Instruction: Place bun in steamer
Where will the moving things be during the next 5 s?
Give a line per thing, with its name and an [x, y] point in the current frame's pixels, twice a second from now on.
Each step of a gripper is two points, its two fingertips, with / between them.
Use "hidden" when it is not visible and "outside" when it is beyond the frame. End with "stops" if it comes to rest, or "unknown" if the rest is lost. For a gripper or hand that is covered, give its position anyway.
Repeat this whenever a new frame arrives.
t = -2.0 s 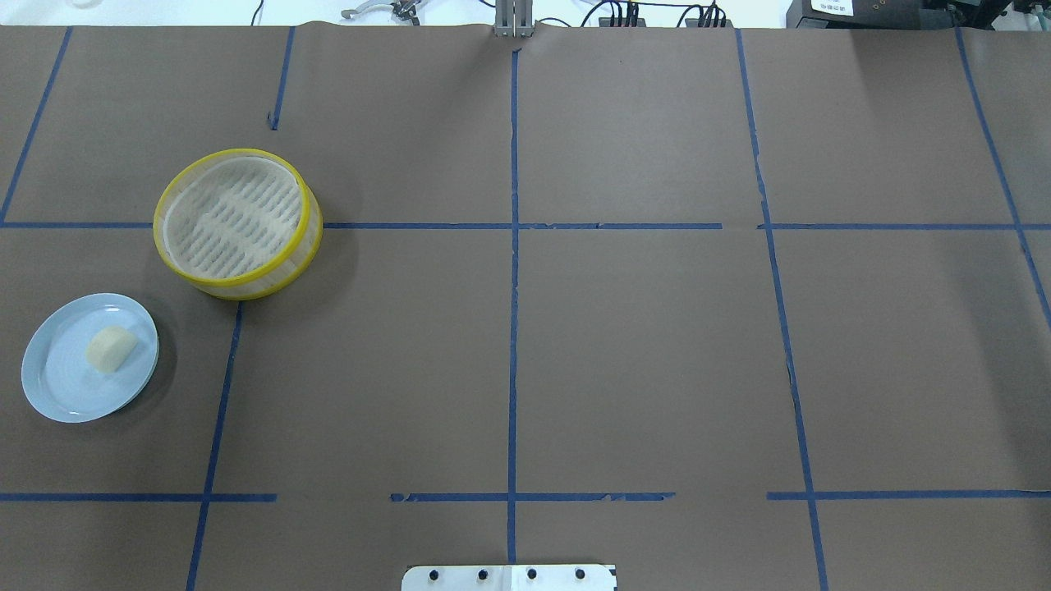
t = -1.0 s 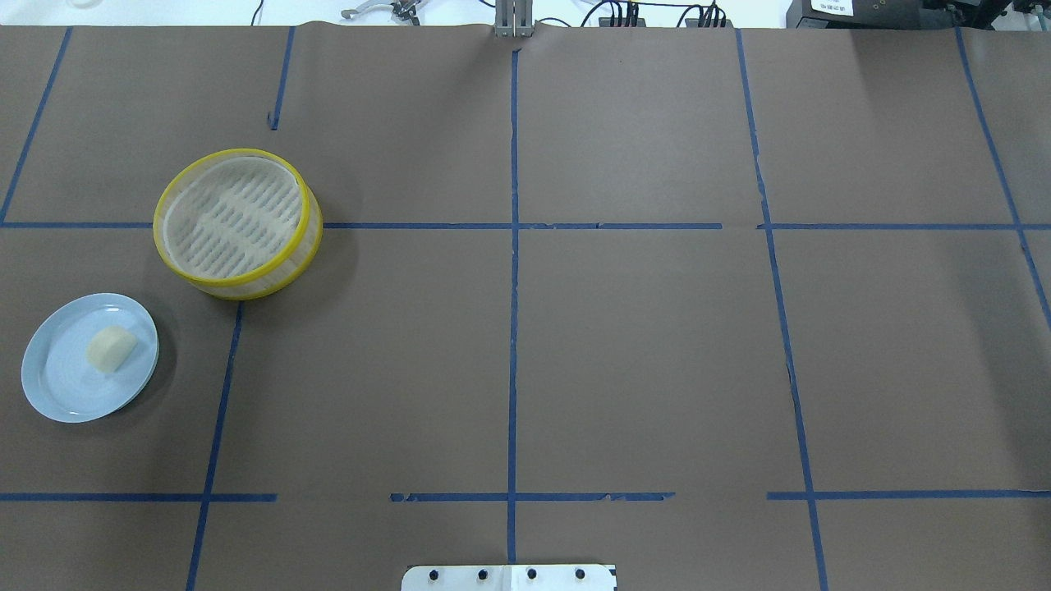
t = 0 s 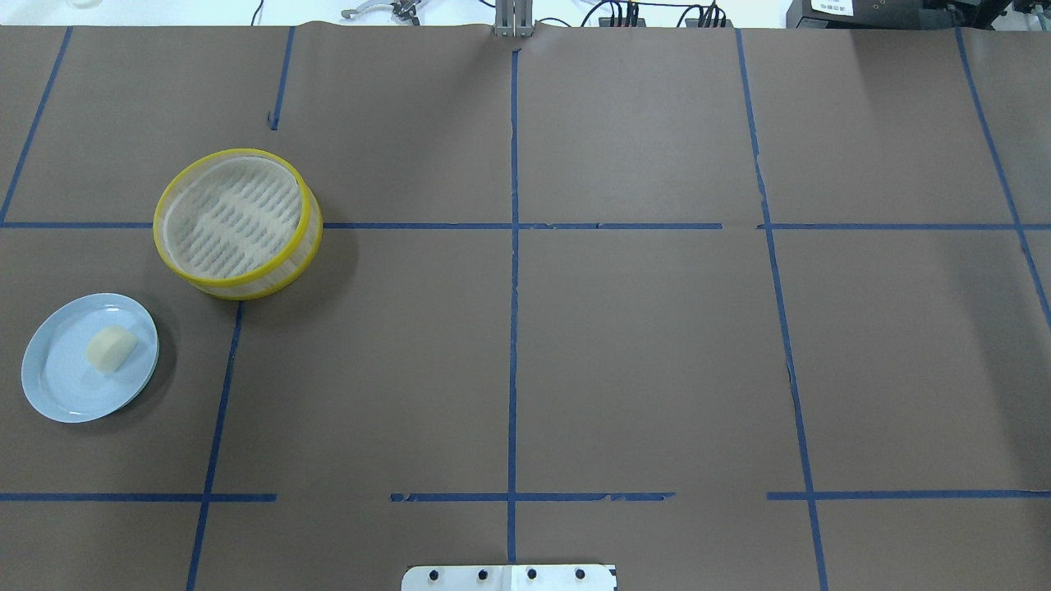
robot's left gripper: outside outside outside outside/[60, 315] [64, 337]/[129, 335] [68, 340]/[132, 340] [72, 344]/[135, 344] [75, 348]/[137, 349] [83, 352]/[134, 353] [101, 354]/[121, 355] [107, 352]/[116, 352]

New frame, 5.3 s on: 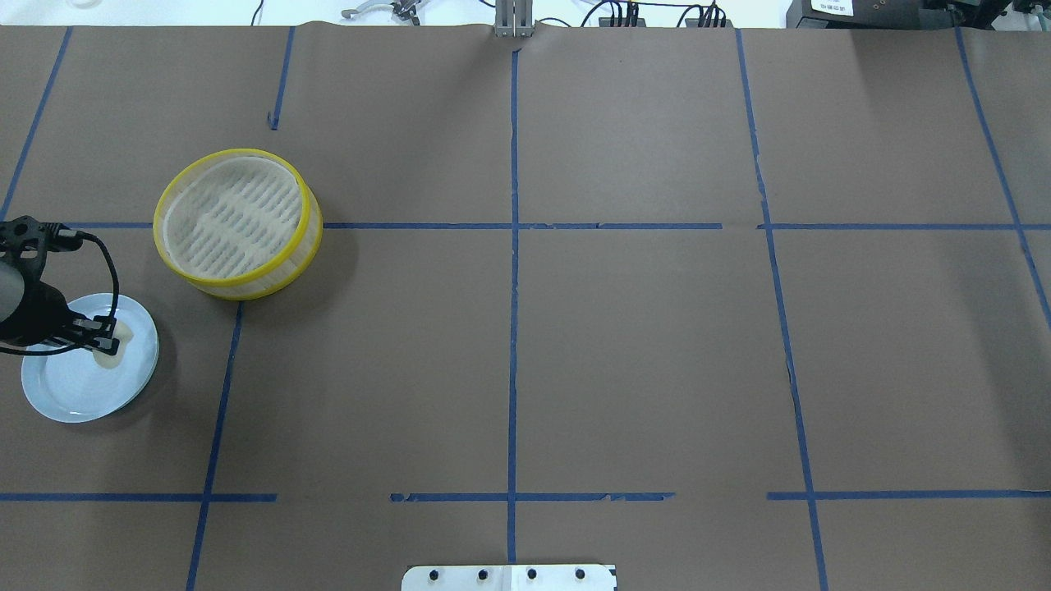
white bun: [110, 345] [145, 294] [179, 243] [213, 205] [231, 215] stops
robot's left gripper: [97, 341]/[106, 342] [54, 240]/[64, 241] [141, 188]/[150, 189] [212, 206]/[221, 207] [228, 217]/[237, 218] [224, 216]/[237, 218] [202, 208]/[252, 217] [156, 177]/[219, 187] outside/[19, 158] outside outside

